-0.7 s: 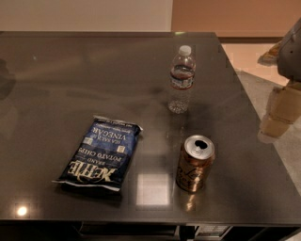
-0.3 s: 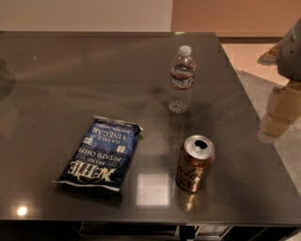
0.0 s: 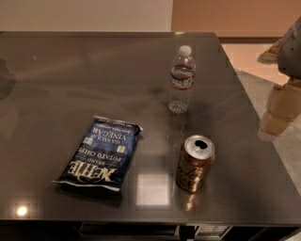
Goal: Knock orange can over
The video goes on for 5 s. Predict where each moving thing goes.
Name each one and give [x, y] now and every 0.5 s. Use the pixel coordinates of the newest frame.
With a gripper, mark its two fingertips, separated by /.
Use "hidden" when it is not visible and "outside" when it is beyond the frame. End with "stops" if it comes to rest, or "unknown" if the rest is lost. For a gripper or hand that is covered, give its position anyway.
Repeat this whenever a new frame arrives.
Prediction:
orange soda can: [195, 163] [195, 163] [195, 163] [195, 163] [195, 163] [195, 163] [195, 163] [194, 165] [197, 155] [203, 138] [208, 129]
robot gripper: [258, 60]/[264, 138] [247, 65]/[255, 142] [233, 76]/[245, 156] [219, 90]/[235, 176] [205, 104]/[224, 196] [195, 114]/[212, 198] [186, 124]/[199, 201] [183, 137]/[189, 184] [185, 131]/[188, 166] [189, 116]/[193, 148] [192, 107]/[199, 139]

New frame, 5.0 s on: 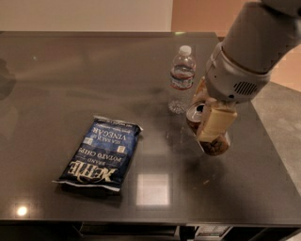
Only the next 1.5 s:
orange soda can: [208, 129] [207, 131] [207, 134] [207, 138]
robot gripper: [192, 107]/[199, 139] [190, 112]/[199, 145] [190, 116]/[200, 150] [191, 122]/[201, 153]

